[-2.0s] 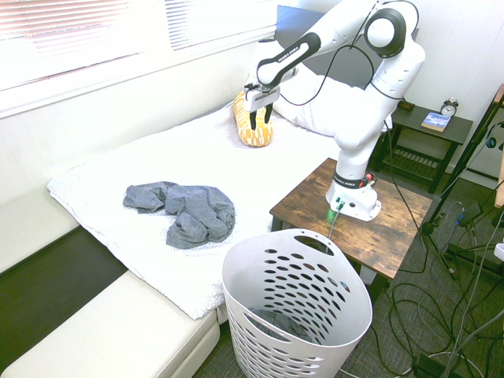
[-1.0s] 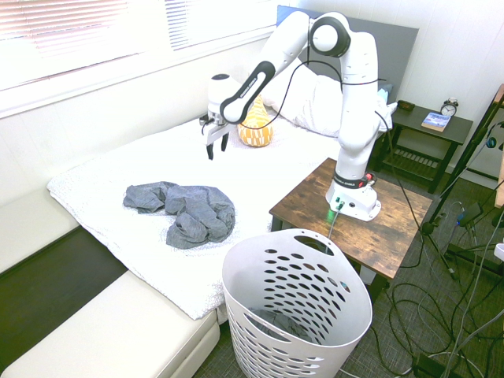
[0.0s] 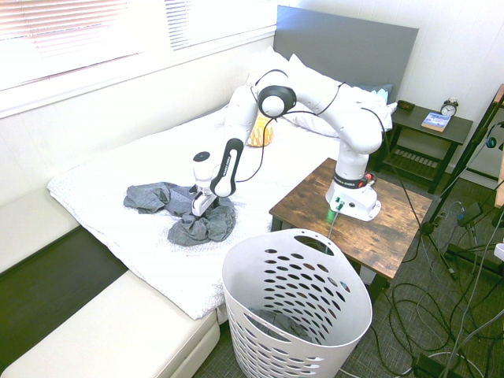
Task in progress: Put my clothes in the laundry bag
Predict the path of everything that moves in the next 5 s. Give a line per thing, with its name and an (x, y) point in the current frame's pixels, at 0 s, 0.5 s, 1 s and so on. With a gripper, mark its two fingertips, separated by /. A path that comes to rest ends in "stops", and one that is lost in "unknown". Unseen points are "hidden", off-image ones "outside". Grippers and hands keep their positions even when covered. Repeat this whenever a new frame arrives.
gray shirt: (188, 211) (189, 211) (189, 211) (189, 209) (183, 196) (177, 183) (186, 173) (237, 168) (297, 176) (350, 220) (346, 263)
robot gripper: (204, 219)/(215, 207) (207, 219)/(215, 210) (210, 220)/(216, 214) (210, 215)/(213, 212) (198, 190)/(202, 186) (186, 165)/(190, 161) (192, 142)/(195, 138) (246, 125)/(249, 120) (312, 126)/(312, 119) (373, 178)/(371, 168) (370, 232)/(368, 222)

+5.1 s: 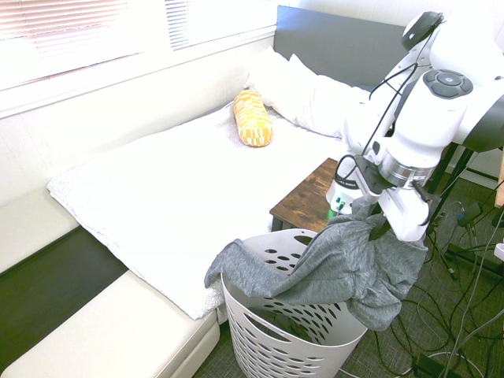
gray shirt: (346, 269) (310, 299) (269, 314) stops
robot gripper: (370, 239)/(368, 229) (354, 252)/(350, 238) (349, 257)/(340, 233) (270, 238)/(271, 215) (227, 235)/(234, 215) (221, 255)/(227, 234) (216, 274)/(220, 252) (216, 275)/(222, 255) (219, 270)/(226, 252) (221, 262)/(228, 248) (224, 253)/(228, 245)

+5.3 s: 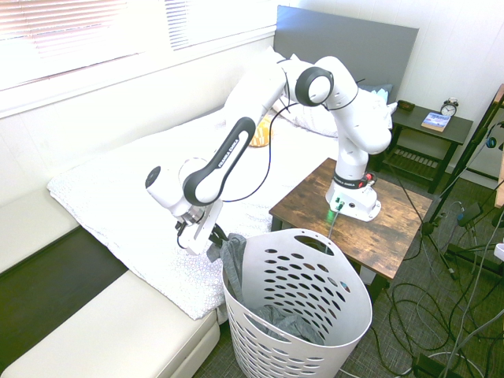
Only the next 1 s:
gray shirt: (270, 310) (281, 310) (286, 313)
robot gripper: (225, 246)/(228, 243) (274, 235)/(277, 229) (291, 247)/(295, 232)

